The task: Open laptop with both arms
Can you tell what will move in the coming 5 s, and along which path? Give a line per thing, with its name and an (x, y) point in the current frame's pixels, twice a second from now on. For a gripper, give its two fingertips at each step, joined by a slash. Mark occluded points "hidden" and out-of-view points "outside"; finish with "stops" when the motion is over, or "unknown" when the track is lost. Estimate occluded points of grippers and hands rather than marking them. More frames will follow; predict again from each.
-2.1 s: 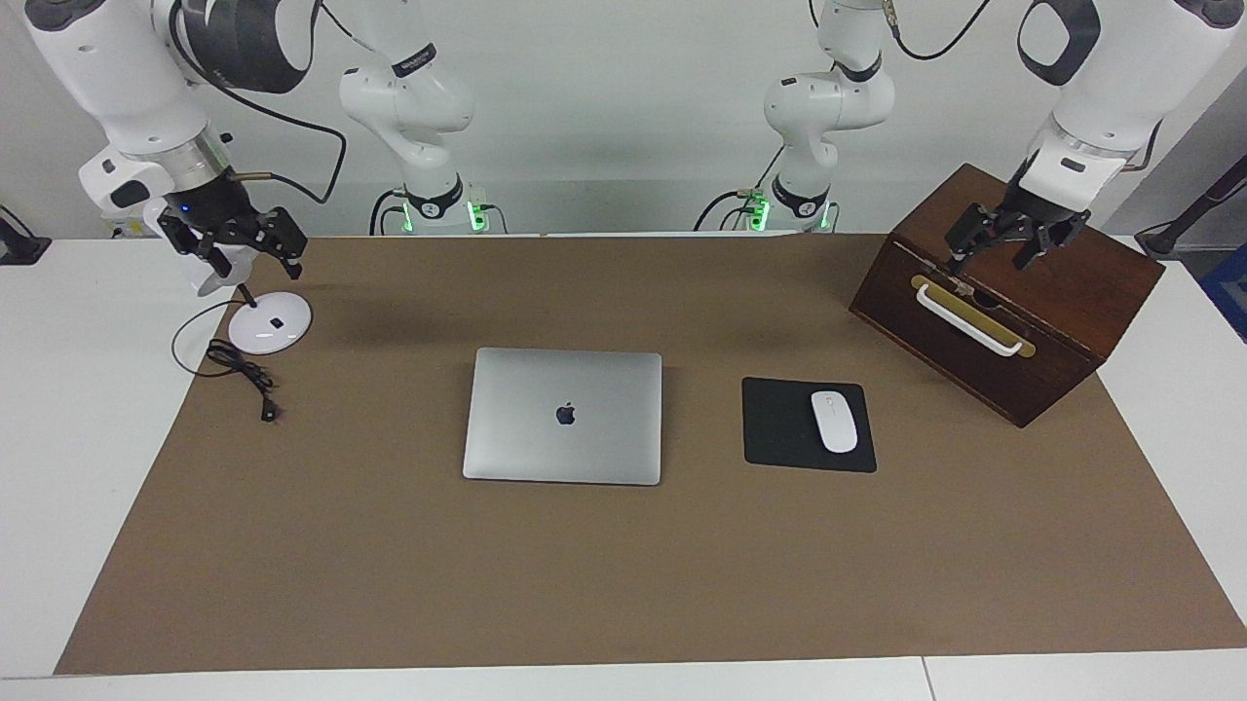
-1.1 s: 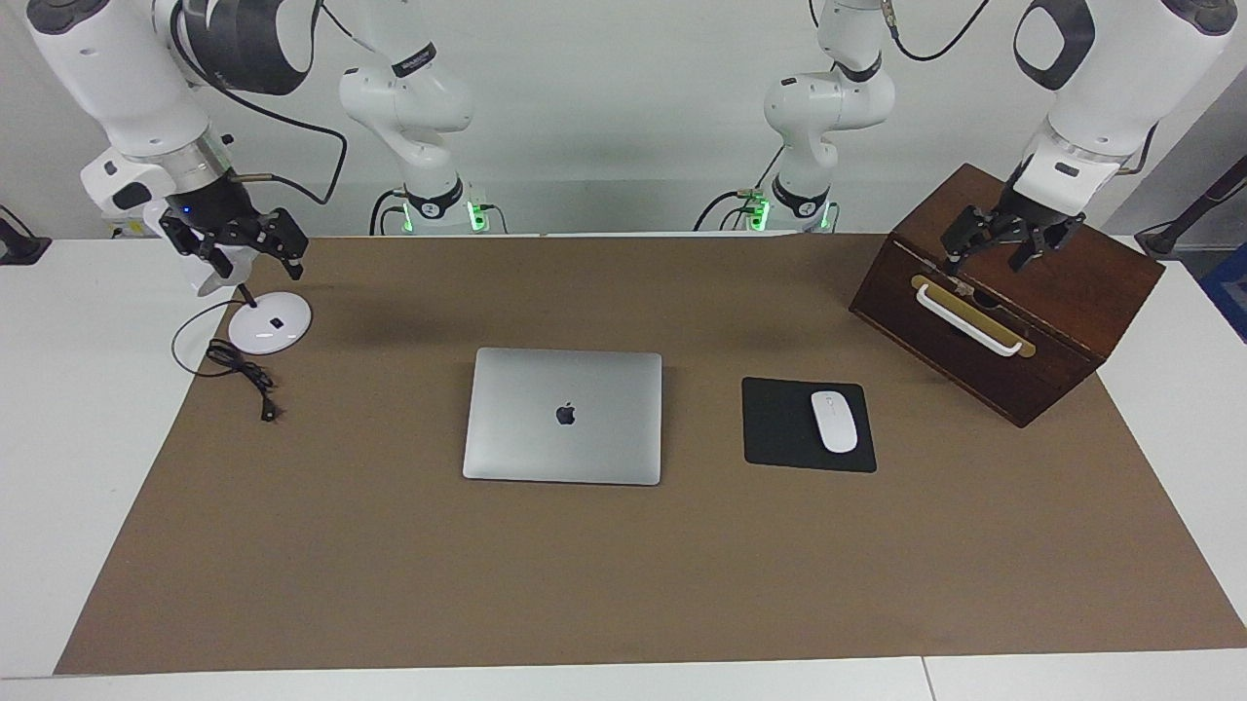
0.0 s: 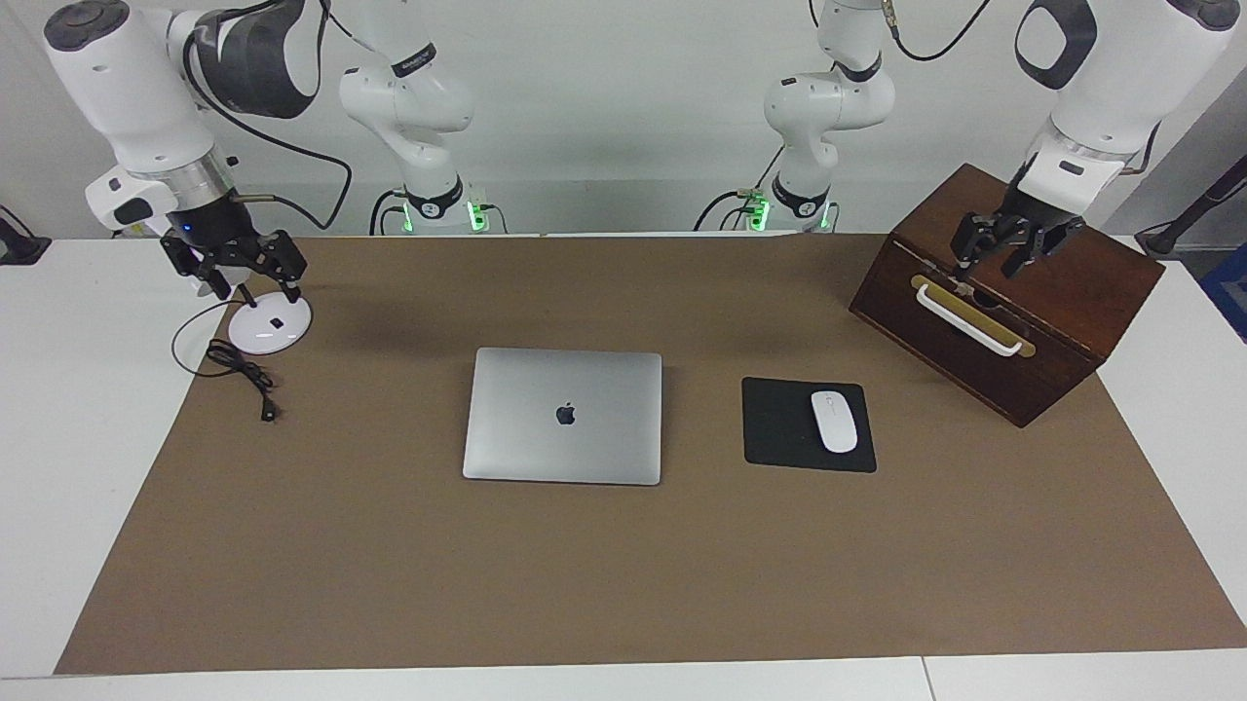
robot's left gripper: (962, 274)/(1009, 271) (984, 276)/(985, 276) (982, 290)/(983, 290) (924, 323)/(924, 323) (847, 344)/(848, 344) (781, 352)/(781, 352) (727, 353)/(728, 353) (700, 353)/(700, 353) (684, 350)/(684, 350) (679, 355)/(679, 355) (671, 365)/(671, 365)
robot's right gripper: (229, 296)/(293, 299) (340, 344)/(391, 347) (461, 350)/(502, 352) (521, 341)/(552, 341) (562, 342)/(590, 342) (568, 335)/(594, 336) (570, 333)/(595, 335) (563, 337)/(591, 339) stops

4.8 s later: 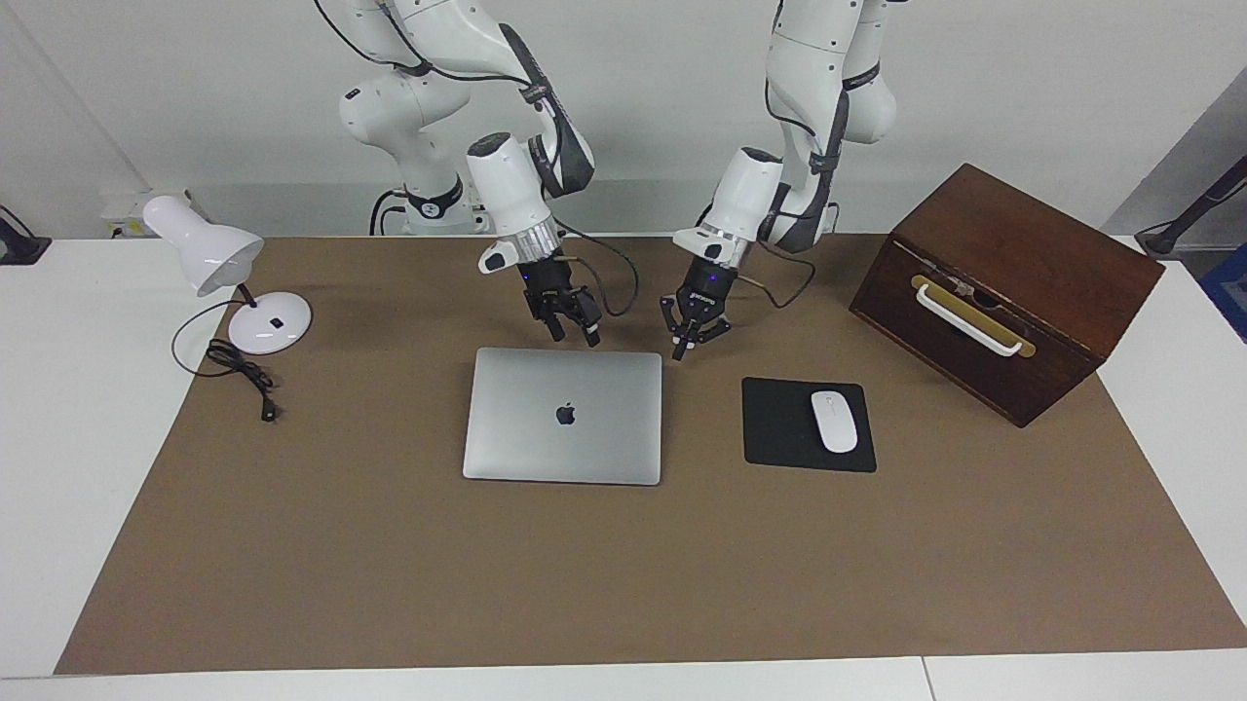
robot's left gripper: (676, 360)/(676, 361) (658, 360)/(659, 360) (657, 361)/(657, 361) (651, 369)/(652, 370) (648, 378)/(648, 378) stops
robot's right gripper: (562, 340)/(594, 345) (556, 344)/(587, 350) (546, 353)/(576, 358) (547, 359)/(576, 365) (547, 360)/(577, 367) (547, 360)/(577, 367) (548, 360)/(577, 367) (553, 363)/(583, 369) (555, 364)/(585, 370) (558, 366)/(589, 374) (561, 370)/(591, 379)

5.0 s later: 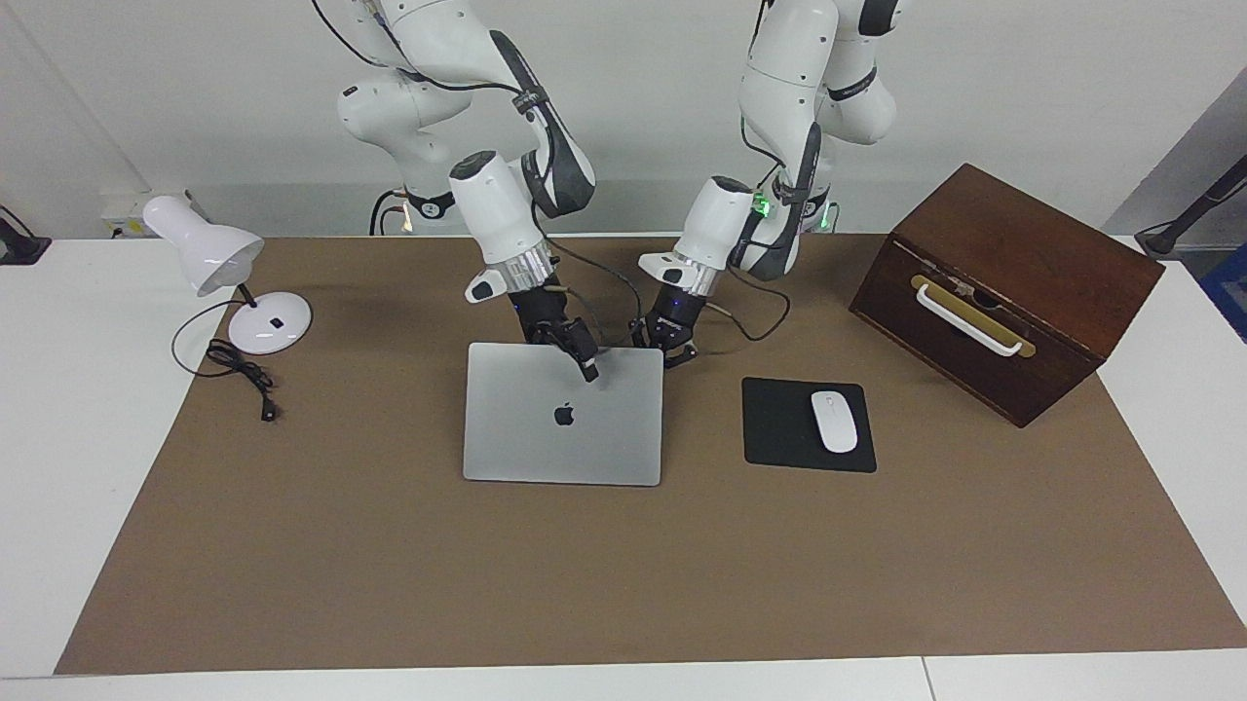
robot's right gripper: (561, 370)/(591, 379) (556, 375)/(588, 384) (554, 382)/(586, 391) (551, 391)/(586, 401) (547, 399)/(584, 410) (546, 397)/(585, 408) (533, 398)/(573, 411) (528, 391)/(569, 405) (510, 386)/(554, 400) (498, 388)/(544, 402) (488, 397)/(534, 412)

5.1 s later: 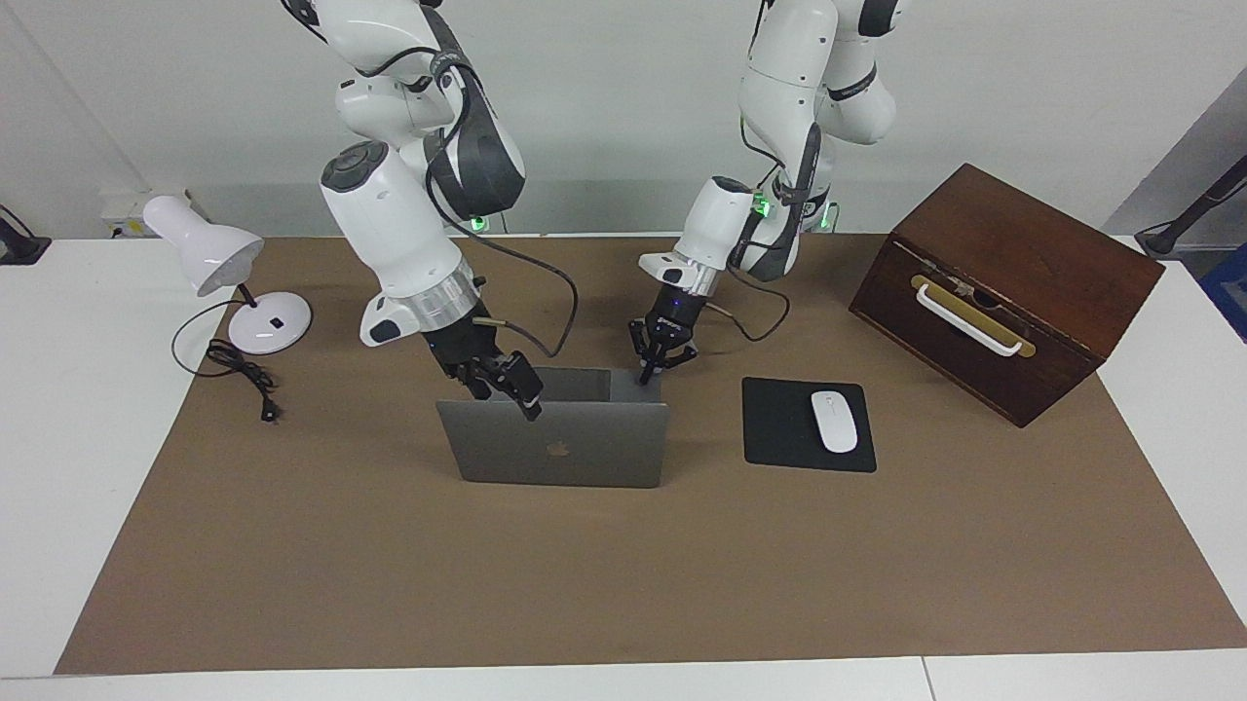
robot's left gripper: (643, 384)/(644, 384) (643, 384)/(644, 384) (643, 384)/(644, 384) (643, 384)/(644, 384) (643, 389)/(643, 389) (661, 373)/(661, 373) (703, 339)/(703, 339) (781, 296)/(781, 296) (846, 266)/(875, 267) (942, 241)/(1006, 238) (1002, 244)/(1065, 237)
robot's right gripper: (486, 400)/(532, 415) (477, 414)/(523, 430) (472, 415)/(519, 431) (444, 405)/(495, 417) (370, 361)/(427, 368) (243, 315)/(310, 320) (162, 289)/(232, 293) (194, 280)/(261, 285) (219, 287)/(287, 290) stops

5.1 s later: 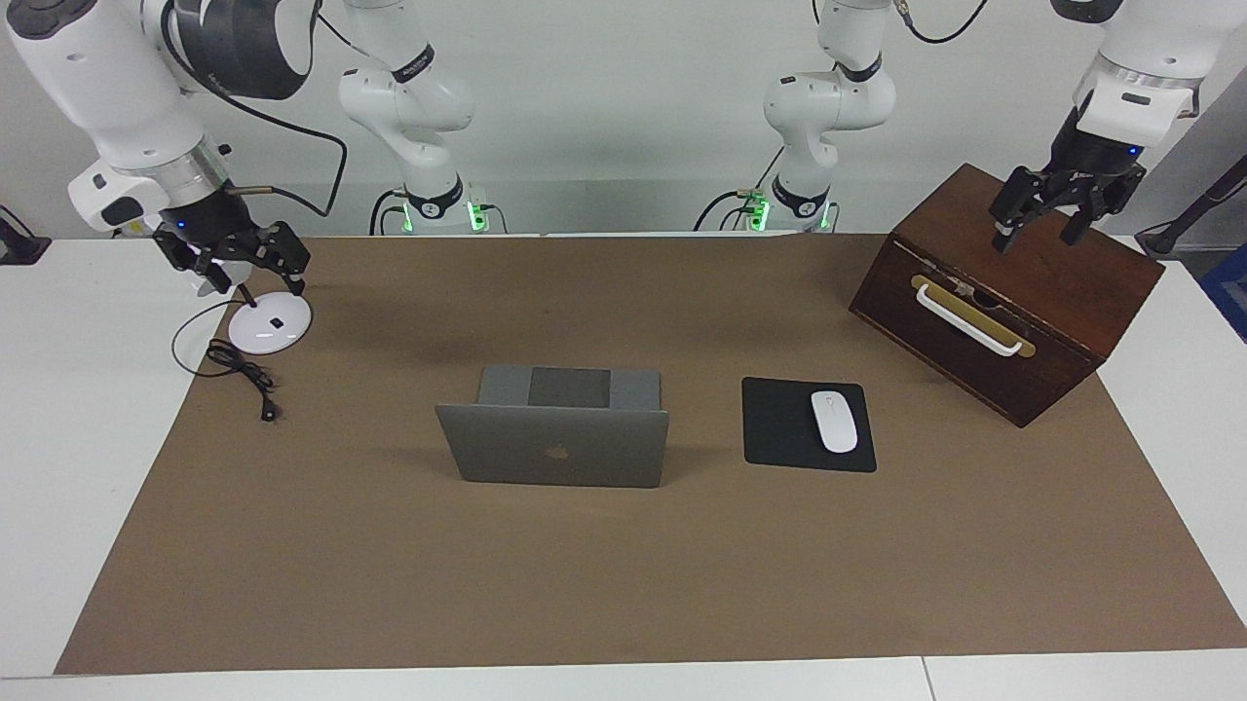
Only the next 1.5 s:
robot's left gripper: (1006, 246)/(1068, 239) (989, 281)/(1051, 274) (968, 279)/(1029, 273) (971, 275)/(1031, 269)

